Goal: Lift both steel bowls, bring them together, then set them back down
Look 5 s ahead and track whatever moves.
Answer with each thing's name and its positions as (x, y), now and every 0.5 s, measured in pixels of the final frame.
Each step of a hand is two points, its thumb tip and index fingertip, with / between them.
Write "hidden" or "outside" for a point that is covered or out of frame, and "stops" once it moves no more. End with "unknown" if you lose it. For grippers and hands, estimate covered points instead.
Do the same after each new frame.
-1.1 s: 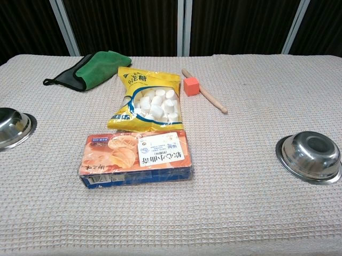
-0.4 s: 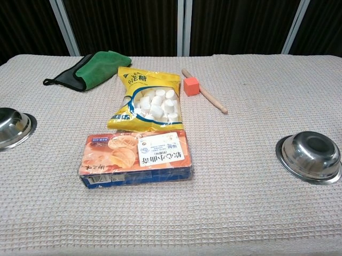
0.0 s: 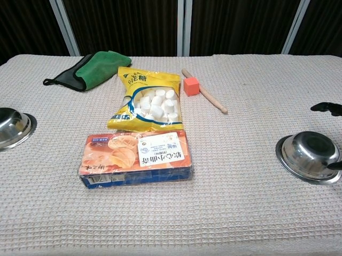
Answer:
steel bowl: (6, 129) (6, 129) (2, 138) (2, 118) hidden (31, 3) (45, 7) (43, 6) (51, 5) (53, 5) (9, 67)
steel bowl: (310, 157) (308, 156) (308, 155) (315, 134) (294, 36) (175, 0) (98, 11) (115, 15) (87, 11) (87, 8) (209, 63)
left black robot hand: outside (0, 140)/(22, 99) (0, 147)/(23, 121) (0, 125)/(18, 100) outside outside outside outside outside outside outside
right black robot hand: (327, 166)/(311, 109) (314, 170)/(296, 118) (309, 171)/(293, 122) (317, 149)/(308, 107) (286, 54)/(299, 3) (178, 25)/(187, 0) (105, 36)/(102, 0) (121, 41)/(114, 0) (95, 38)/(94, 0) (95, 34)/(94, 0) (214, 82)/(210, 36)

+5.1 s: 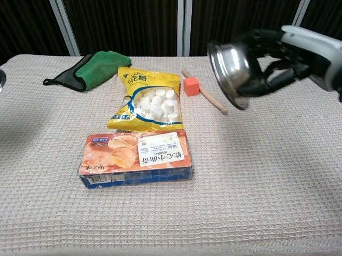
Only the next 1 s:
steel bowl: (0, 79) (0, 109) (23, 127)
steel bowl: (233, 74) (308, 133) (276, 146)
right black robot hand: (238, 92)/(233, 43) (313, 151)/(300, 103) (321, 139)/(317, 71)

